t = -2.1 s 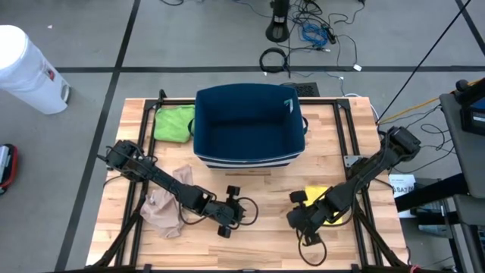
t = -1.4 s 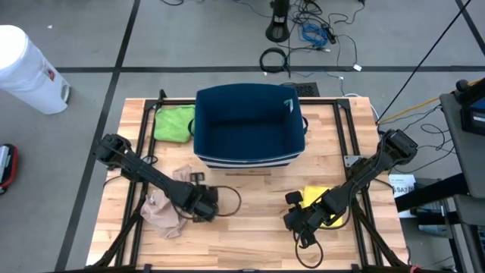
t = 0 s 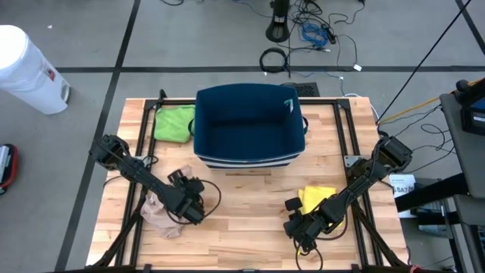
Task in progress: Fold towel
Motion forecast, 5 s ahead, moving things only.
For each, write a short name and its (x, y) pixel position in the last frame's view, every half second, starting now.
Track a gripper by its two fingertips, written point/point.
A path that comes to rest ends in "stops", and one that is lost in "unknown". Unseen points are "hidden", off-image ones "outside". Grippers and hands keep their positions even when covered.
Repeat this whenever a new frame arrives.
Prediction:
pink towel: (167, 206) (177, 208) (186, 211) (196, 214) (197, 214) (198, 214) (198, 215) (198, 215) (198, 215) (202, 214) (205, 213)
robot's left gripper: (189, 182)/(195, 191) (188, 185)/(193, 192) (199, 193)/(199, 193) (236, 213)/(236, 213) (240, 214)/(240, 214) (239, 214)/(239, 214) (239, 215)/(239, 215) (239, 216)/(239, 216) (239, 216)/(239, 216) (240, 216)/(240, 216) (244, 201)/(244, 203)
robot's right gripper: (289, 230)/(287, 226) (288, 230)/(287, 226) (287, 231)/(286, 227) (280, 234)/(279, 230) (264, 227)/(262, 219) (256, 218)/(255, 210) (256, 215)/(256, 207) (257, 215)/(256, 207) (255, 216)/(255, 208) (252, 213)/(252, 212) (259, 200)/(259, 200)

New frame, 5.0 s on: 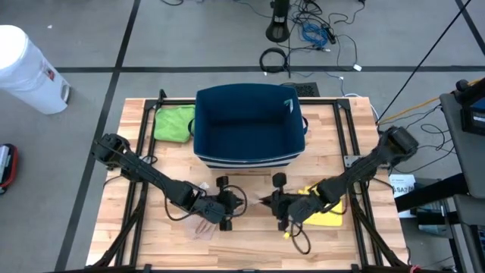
pink towel: (205, 213) (223, 203) (226, 200) (227, 200) (229, 201) (233, 202) (242, 206) stops
robot's left gripper: (244, 201)/(244, 203) (254, 195)/(255, 202) (240, 224)/(239, 233) (231, 225)/(230, 232) (231, 225)/(231, 226) (230, 218)/(229, 218) (210, 215)/(210, 215) (206, 197)/(207, 201) (214, 201)/(215, 209) (211, 232)/(210, 240) (209, 226)/(206, 233)
robot's right gripper: (259, 200)/(259, 200) (266, 194)/(266, 194) (272, 191)/(272, 191) (272, 190)/(272, 190) (273, 190)/(273, 190) (277, 189)/(277, 189) (294, 183)/(294, 183) (299, 191)/(299, 191) (296, 191)/(296, 191) stops

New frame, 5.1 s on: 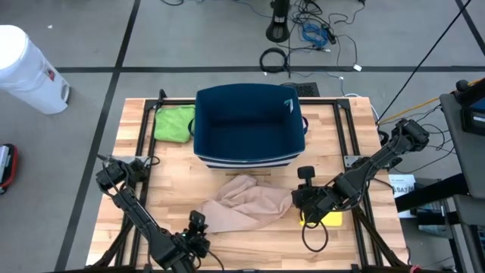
robot's left gripper: (208, 225)/(206, 233) (208, 222)/(207, 224) (213, 223)/(213, 224) (212, 223)/(212, 223) (214, 225)/(214, 226) (214, 227)/(214, 231) (215, 229)/(214, 234) (213, 231)/(212, 238) (216, 230)/(215, 237) (211, 230)/(210, 236) (209, 228)/(209, 231)

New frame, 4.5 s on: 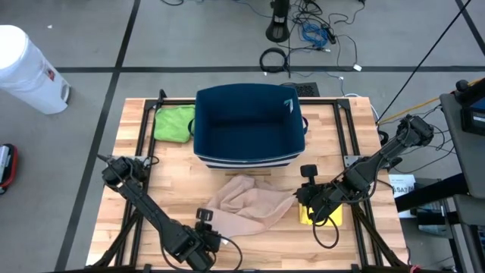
robot's left gripper: (211, 230)/(210, 236) (209, 228)/(209, 231) (212, 231)/(211, 236) (209, 232)/(206, 240) (217, 236)/(214, 243) (216, 233)/(214, 239) (214, 233)/(214, 233) (214, 226)/(214, 226) (205, 206)/(205, 206) (207, 207)/(207, 210) (218, 214)/(218, 218)
robot's right gripper: (294, 195)/(294, 195) (294, 195)/(294, 195) (294, 195)/(294, 195) (294, 195)/(294, 195) (293, 196)/(293, 196) (292, 196)/(292, 196) (292, 196)/(292, 196) (292, 196)/(292, 196) (289, 186)/(289, 186) (294, 184)/(294, 184) (295, 185)/(295, 185)

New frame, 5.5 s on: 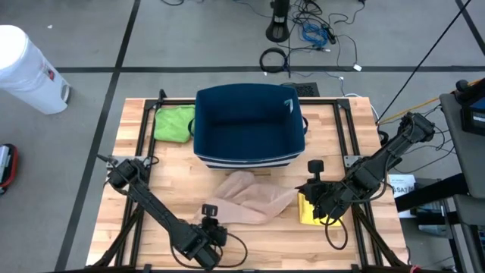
pink towel: (246, 201) (246, 201) (246, 201) (246, 201) (251, 205) (262, 214) (273, 222) (280, 229) (280, 233) (270, 235) (269, 225)
robot's left gripper: (219, 222)/(219, 227) (218, 215)/(217, 223) (215, 216)/(214, 222) (216, 213)/(215, 218) (215, 216)/(215, 216) (213, 199)/(213, 199) (217, 207)/(217, 207) (204, 210)/(204, 210) (196, 219)/(196, 219) (206, 207)/(206, 207) (232, 174)/(232, 174)
robot's right gripper: (296, 188)/(296, 188) (296, 188)/(296, 188) (296, 188)/(296, 188) (296, 188)/(296, 188) (295, 189)/(295, 189) (295, 195)/(295, 195) (328, 212)/(328, 212) (357, 218)/(357, 218) (374, 234)/(374, 234) (329, 199)/(329, 199) (313, 174)/(313, 174)

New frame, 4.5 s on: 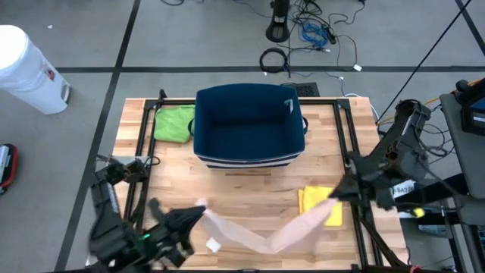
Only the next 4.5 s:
pink towel: (270, 235) (269, 225) (267, 216) (267, 210) (267, 210) (267, 211) (266, 213) stops
robot's left gripper: (206, 207)/(206, 207) (232, 174)/(232, 174) (228, 177)/(228, 177) (223, 179)/(223, 179) (217, 187)/(217, 187) (218, 201)/(218, 201) (218, 204)/(218, 204) (214, 207)/(214, 207) (209, 198)/(209, 198) (217, 196)/(217, 196)
robot's right gripper: (329, 199)/(329, 199) (313, 174)/(313, 174) (308, 187)/(308, 187) (306, 182)/(306, 182) (308, 189)/(308, 189) (311, 215)/(311, 215) (321, 235)/(321, 235) (321, 240)/(321, 240) (320, 238)/(320, 238) (317, 236)/(317, 236)

